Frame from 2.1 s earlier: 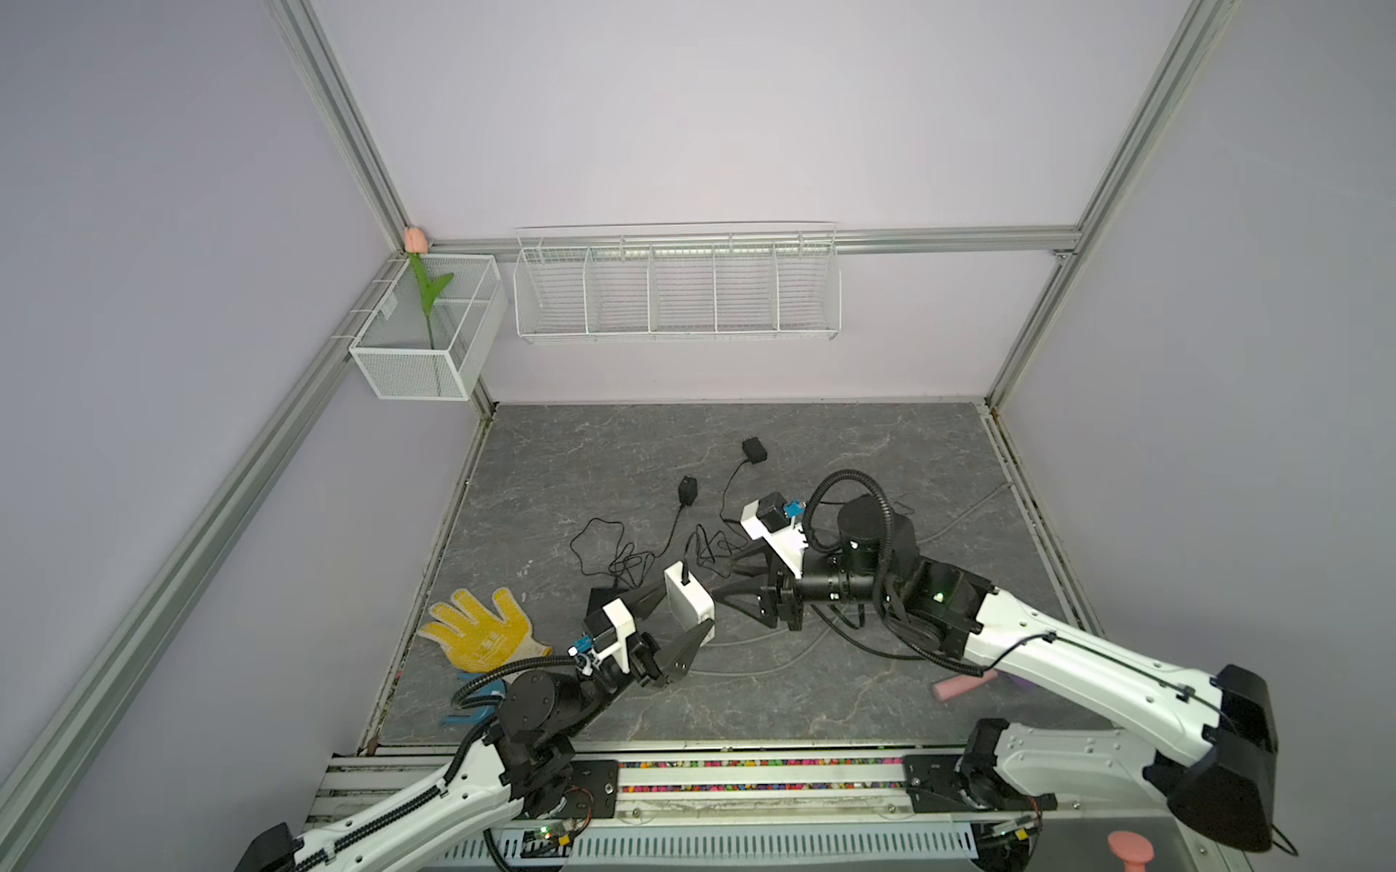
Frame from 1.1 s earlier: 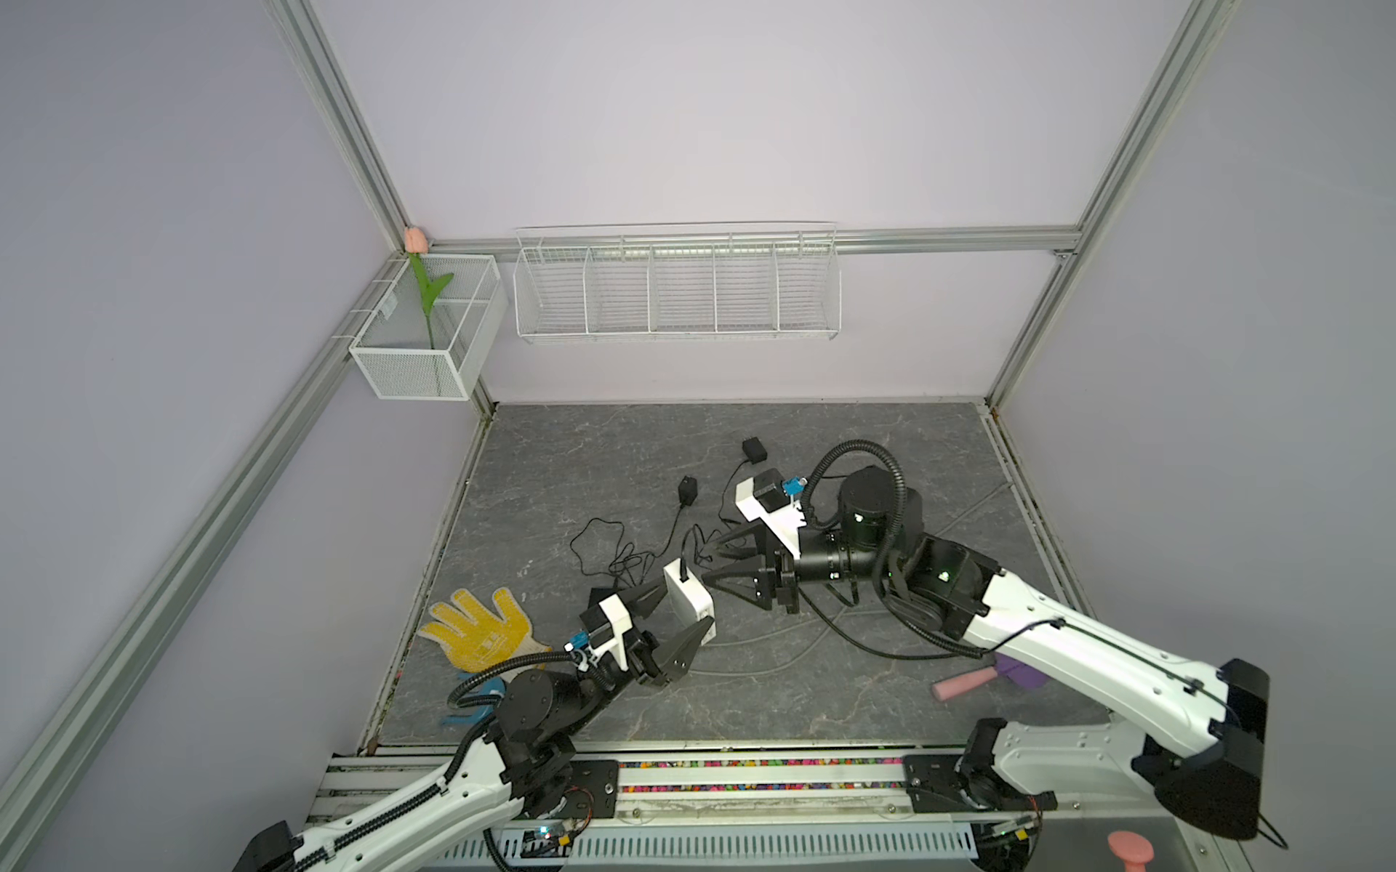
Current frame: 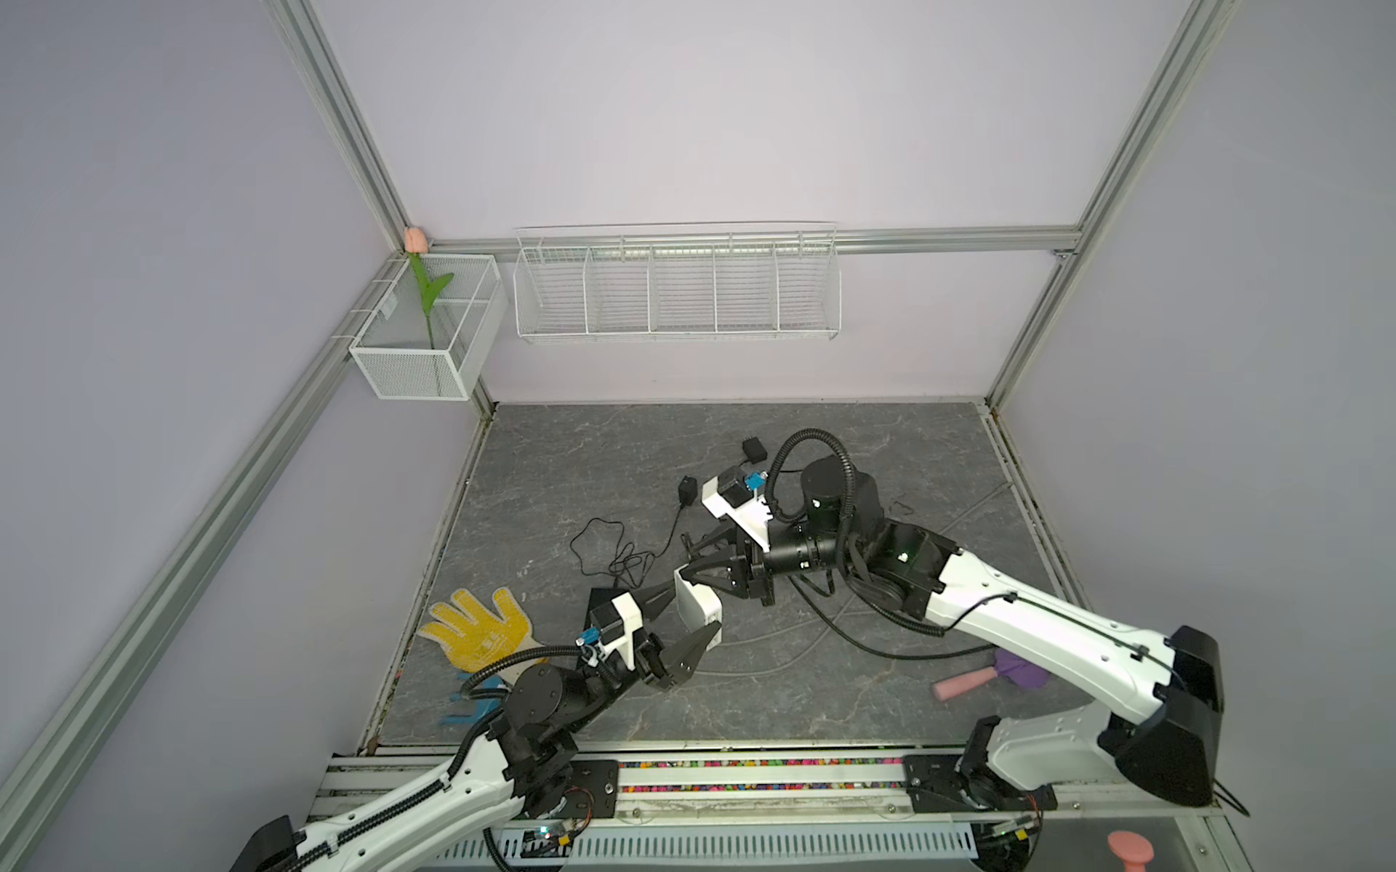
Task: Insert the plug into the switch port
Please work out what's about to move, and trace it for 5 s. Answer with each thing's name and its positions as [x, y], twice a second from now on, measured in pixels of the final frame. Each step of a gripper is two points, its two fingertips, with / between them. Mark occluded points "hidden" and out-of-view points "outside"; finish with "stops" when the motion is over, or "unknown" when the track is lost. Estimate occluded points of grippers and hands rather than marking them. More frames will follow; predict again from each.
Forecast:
white network switch: [696, 604] [698, 604] [701, 603] [705, 602] [707, 602] [709, 602] [711, 602] [704, 591] [688, 575] [694, 564] [705, 555]
robot's left gripper: [688, 580]/[715, 619] [688, 579]/[716, 618] [692, 581]/[720, 620] [695, 573]/[723, 613] [696, 568]/[725, 609] [699, 566]/[728, 607] [700, 571]/[727, 615] [697, 569]/[726, 610] [675, 565]/[710, 588] [676, 551]/[711, 570] [680, 537]/[717, 552]
robot's right gripper: [681, 574]/[682, 559] [682, 570]/[682, 567] [689, 575]/[689, 571] [694, 569]/[695, 565] [694, 567]/[695, 562] [696, 566]/[696, 562] [699, 576]/[699, 571] [706, 586]/[708, 556] [766, 586]/[782, 535] [779, 603]/[804, 562] [787, 592]/[817, 557]

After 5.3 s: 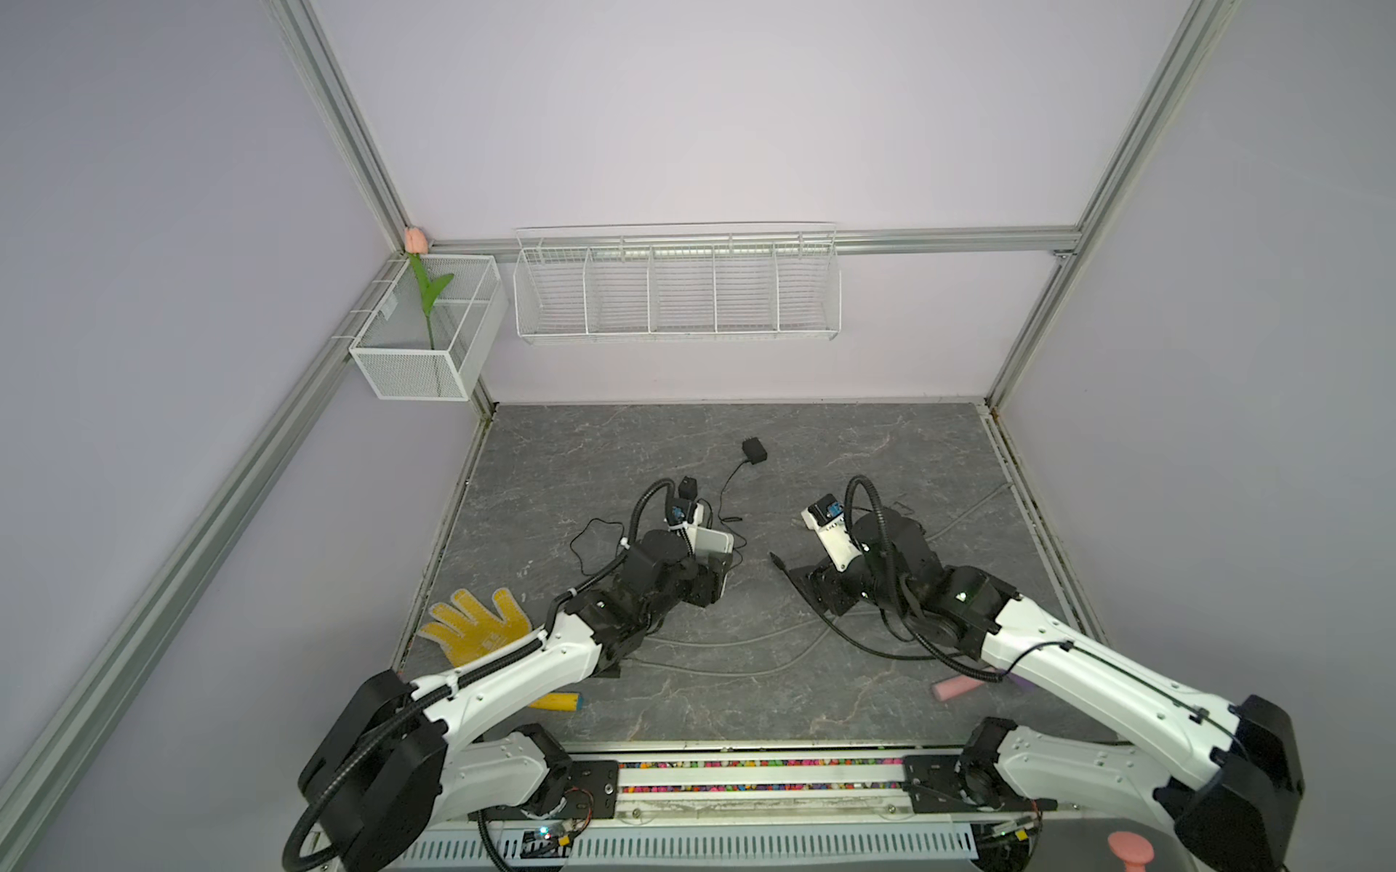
white network switch: [711, 549] [714, 567] [717, 585] [712, 576] stops
black cable with plug: [877, 650] [877, 650] [877, 650] [877, 650] [877, 650] [877, 647] [878, 642] [881, 613] [870, 584] stops
robot's left gripper: [690, 547]/[727, 556] [714, 555]/[748, 562] [707, 573]/[741, 581] [696, 561]/[731, 565] [685, 563]/[736, 563] [659, 520]/[715, 516] [637, 544]/[692, 538] [629, 550]/[683, 544] [625, 555]/[678, 549] stops
robot's right gripper: [793, 572]/[826, 547] [808, 566]/[836, 549] [792, 580]/[811, 565] [784, 589]/[803, 574] [793, 595]/[801, 588] [799, 589]/[806, 582] [803, 601]/[810, 594] [806, 554]/[807, 551] [807, 566]/[807, 563] [791, 581]/[791, 578] [793, 603]/[793, 582]

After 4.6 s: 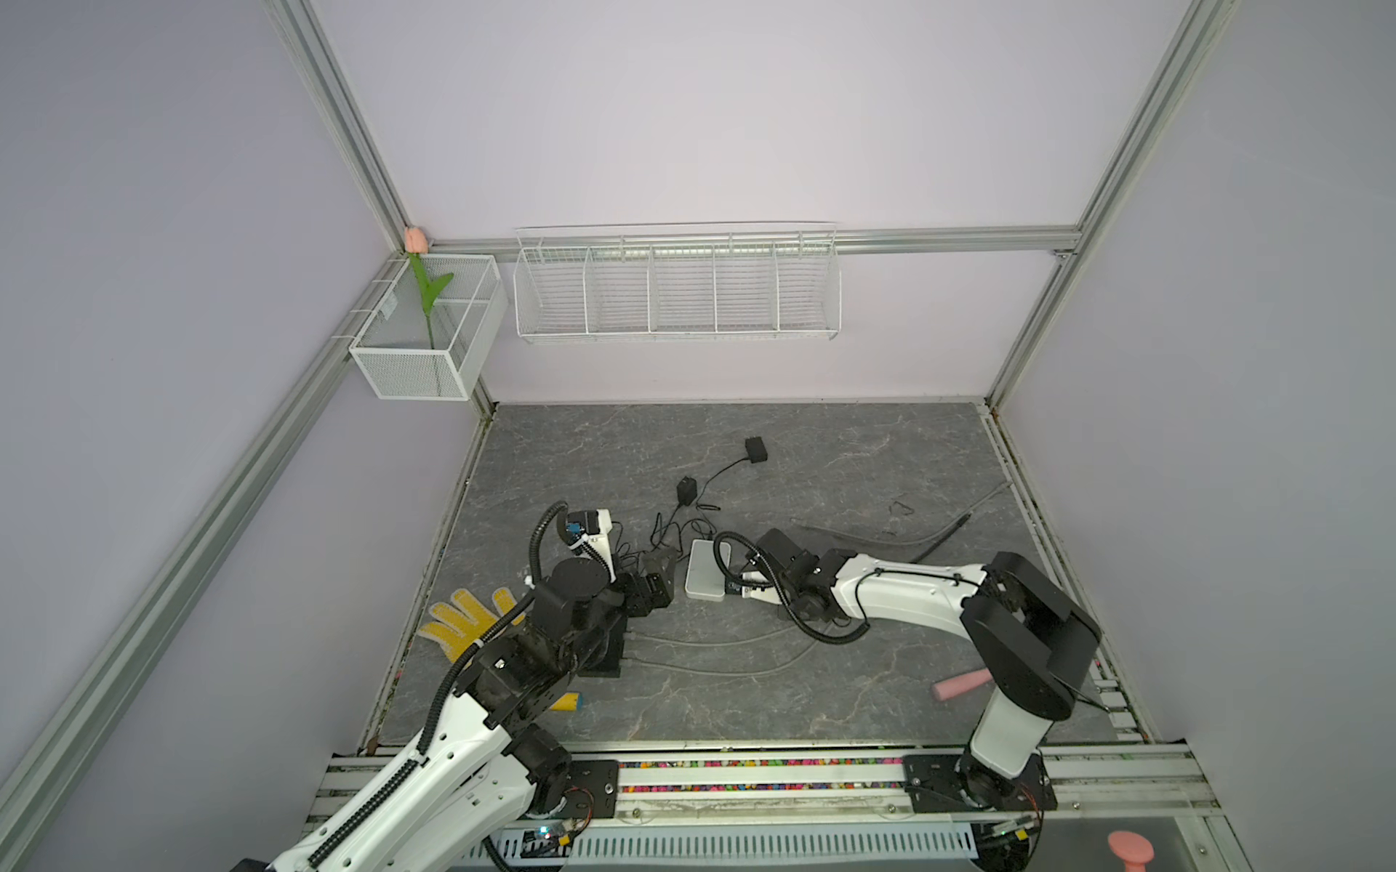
black cable with plug: [864, 578] [865, 588] [866, 597] [866, 597] [865, 602] [862, 609] [857, 603] stops
robot's left gripper: [618, 558]/[672, 551] [621, 563]/[675, 557] [623, 571]/[674, 564] [646, 585]/[685, 575] [660, 579]/[695, 570] [671, 581]/[699, 575] [682, 575]/[704, 570] stops
robot's right gripper: [791, 583]/[791, 580] [792, 612]/[793, 581] [765, 552]/[777, 531] [767, 592]/[777, 574] [769, 592]/[774, 583] [770, 597]/[771, 595] [756, 588]/[756, 585] stops

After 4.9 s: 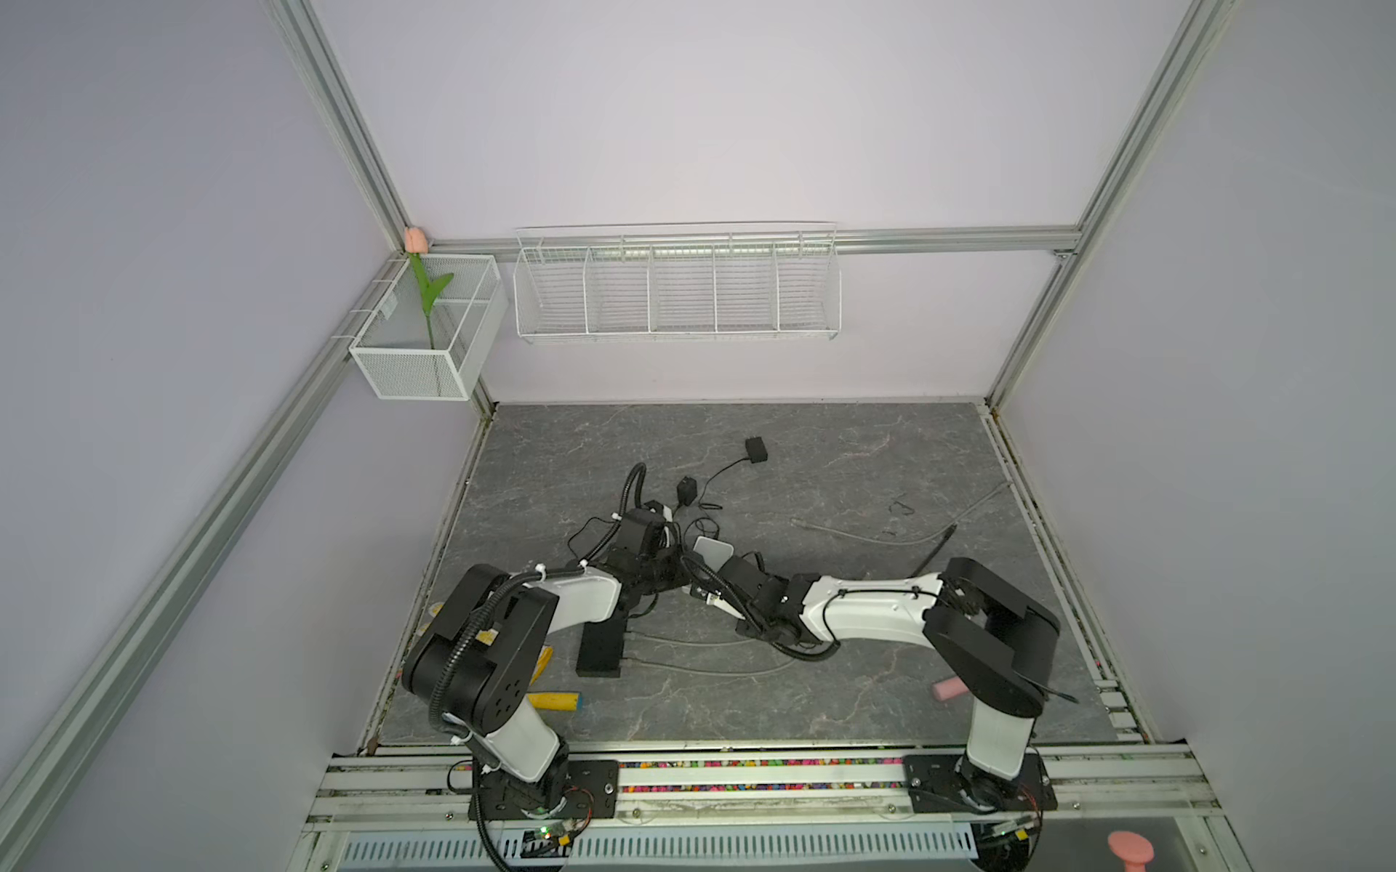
robot's left gripper: [688, 568]/[702, 564] [686, 572]/[701, 568] [682, 572]/[697, 567] [683, 572]/[697, 567] [687, 573]/[702, 568] [684, 590]/[704, 585] [691, 579]/[706, 574] [713, 569]/[726, 562] stops
robot's right gripper: [751, 598]/[752, 595] [751, 596]/[752, 594] [752, 592]/[753, 589] [753, 592]/[753, 589] [756, 594]/[757, 591] [740, 561]/[741, 559] [755, 568]/[756, 565] [746, 582]/[747, 579] [742, 582]/[743, 579] [743, 597]/[755, 565] [745, 588]/[753, 563]

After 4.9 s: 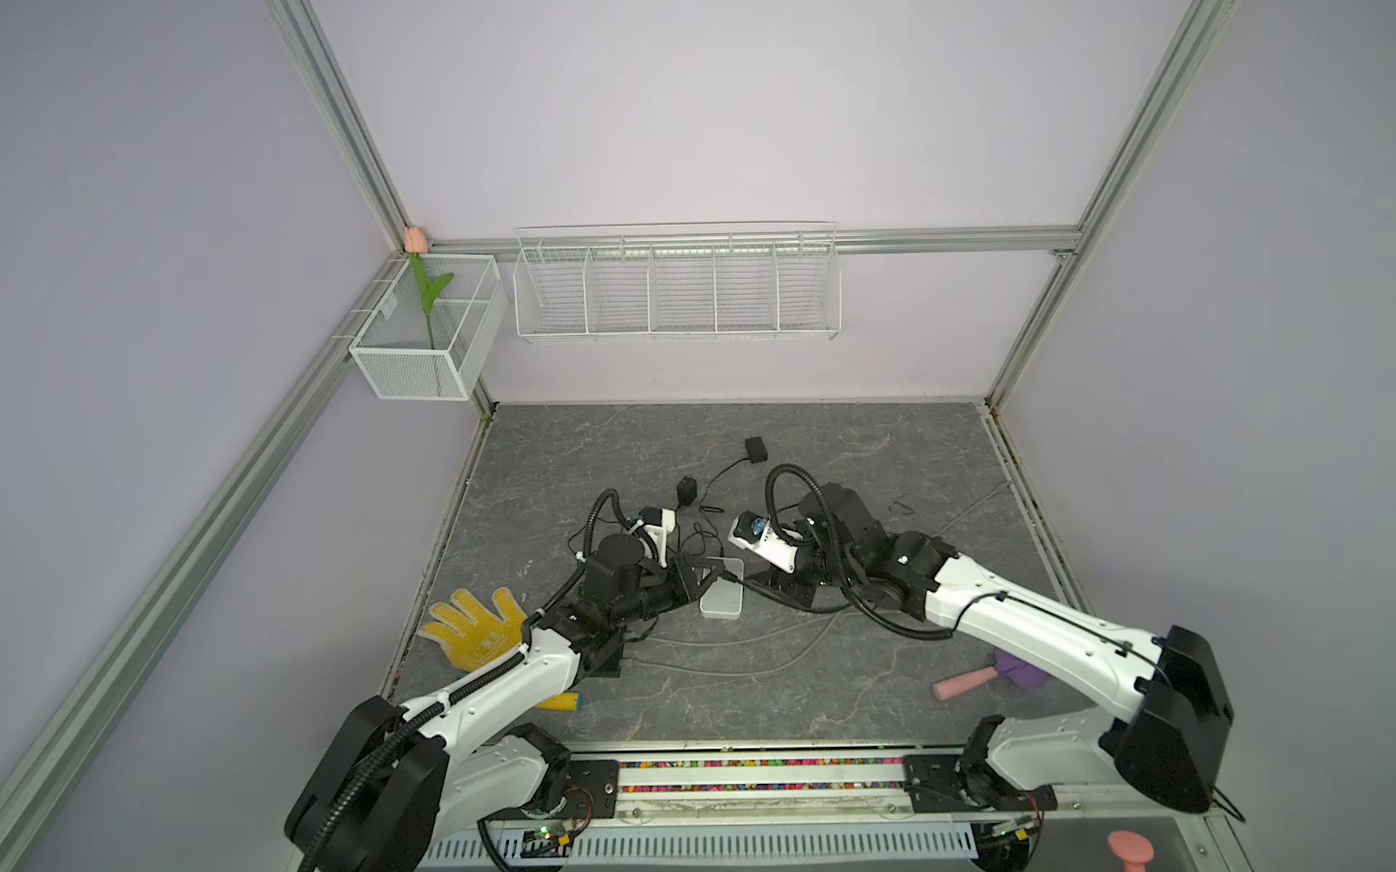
black cable with plug: [829, 608] [829, 610] [829, 610] [831, 606] [860, 591] [863, 598] [863, 605] [861, 611] [859, 618] stops
robot's left gripper: [719, 567]/[721, 566] [719, 568]/[720, 567] [719, 568]/[720, 567] [711, 572]/[724, 567] [681, 590]/[698, 582] [696, 596]/[709, 589] stops
robot's right gripper: [748, 579]/[758, 550] [742, 591]/[748, 572] [739, 588]/[744, 573] [741, 579]/[742, 576] [775, 585]/[777, 583] [776, 611]/[777, 609] [767, 614]/[767, 612] [766, 617]/[767, 615] [763, 620]/[764, 618] stops

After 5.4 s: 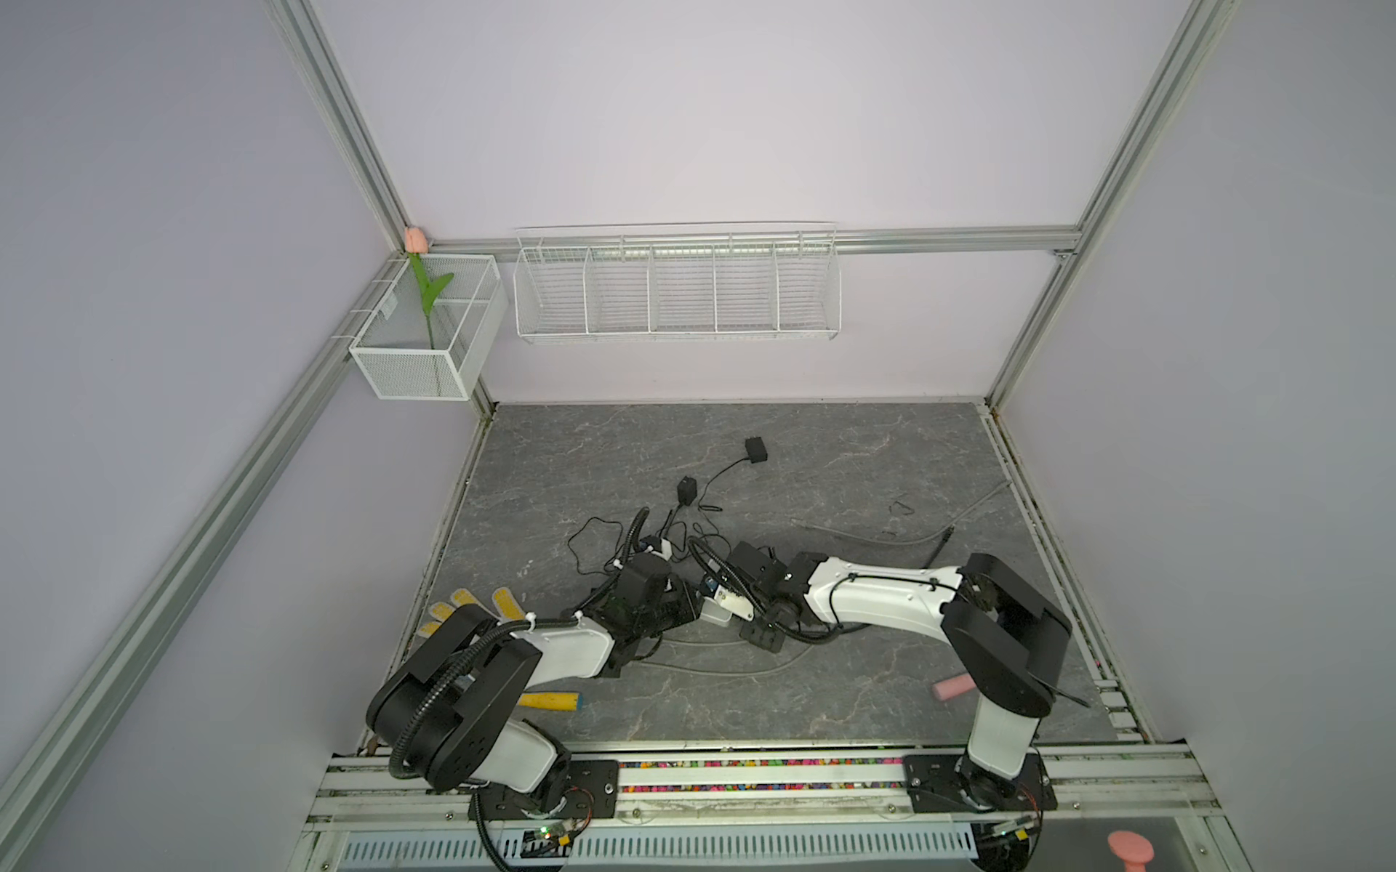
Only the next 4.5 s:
white network switch: [724, 597] [724, 595] [724, 593] [726, 591] [726, 589] [728, 587] [725, 588] [700, 587] stops
black cable with plug: [857, 623] [857, 628] [857, 628] [857, 629] [857, 630] [859, 629] [859, 625] [846, 603] [841, 589] [842, 592]
robot's left gripper: [696, 598]/[707, 595] [697, 597]/[707, 593] [697, 596]/[707, 593] [698, 590]/[707, 588] [704, 586]/[712, 584] [707, 586]/[715, 584] [707, 590]/[714, 588] [688, 610]/[698, 609] [661, 605]/[675, 601] [657, 606]/[674, 602]
robot's right gripper: [755, 623]/[756, 621] [752, 624]/[753, 622] [751, 625]/[752, 623] [748, 624]/[750, 622] [753, 620]/[754, 618] [757, 617]/[758, 615] [759, 617]/[760, 615] [743, 596]/[746, 591] [710, 587]/[713, 581] [733, 589]/[739, 576]

